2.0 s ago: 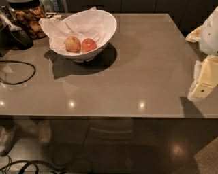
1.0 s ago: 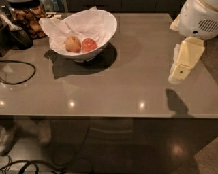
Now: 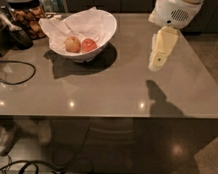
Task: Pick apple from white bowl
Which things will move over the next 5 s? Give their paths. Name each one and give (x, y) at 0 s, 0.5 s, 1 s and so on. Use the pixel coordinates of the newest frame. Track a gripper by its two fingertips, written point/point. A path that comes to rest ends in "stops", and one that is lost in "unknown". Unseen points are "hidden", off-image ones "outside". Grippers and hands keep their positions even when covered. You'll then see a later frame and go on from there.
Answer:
robot gripper: (153, 69)/(153, 58) (137, 55)/(137, 44) (125, 47)/(125, 37) (116, 44)/(116, 35) (108, 41)/(108, 33) (102, 40)/(102, 31) (99, 40)/(100, 32) (97, 42)/(97, 34) (93, 44)/(94, 36) (91, 46)/(92, 37) (91, 48)/(92, 39)

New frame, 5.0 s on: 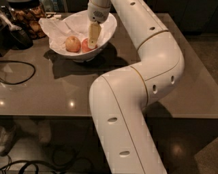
robot gripper: (91, 48)/(92, 39) (91, 49)/(92, 40) (90, 50)/(91, 41) (90, 49)/(91, 42) (89, 50)/(90, 42) (89, 51)/(90, 43) (89, 52)/(90, 43) stops

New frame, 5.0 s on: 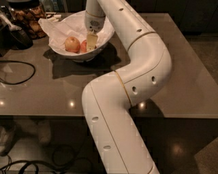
robot gripper: (90, 53)/(91, 45) (90, 53)/(91, 45) (90, 53)/(91, 45) (87, 51)/(88, 43) (86, 50)/(88, 43) (86, 50)/(88, 43) (87, 50)/(88, 43) (87, 50)/(88, 43) (87, 50)/(88, 43) (87, 51)/(89, 42) (88, 52)/(89, 41)

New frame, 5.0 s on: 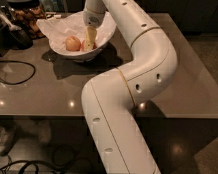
robot gripper: (88, 52)/(89, 41) (86, 52)/(88, 40) (84, 51)/(86, 40) (81, 49)/(83, 38) (80, 48)/(82, 37) (81, 48)/(83, 38) (85, 48)/(87, 40) (88, 49)/(89, 41) (88, 50)/(90, 42) (88, 51)/(89, 43) (88, 52)/(89, 44)

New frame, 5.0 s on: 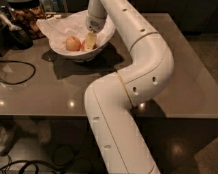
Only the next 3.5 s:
red apple: (89, 46) (89, 46) (89, 46) (89, 44) (89, 43) (88, 42) (84, 40) (77, 34)
robot gripper: (88, 52)/(89, 44) (88, 52)/(89, 44) (88, 52)/(90, 44) (86, 50)/(90, 43) (85, 48)/(90, 41) (83, 47)/(89, 40) (80, 45)/(85, 38) (74, 40)/(78, 33)

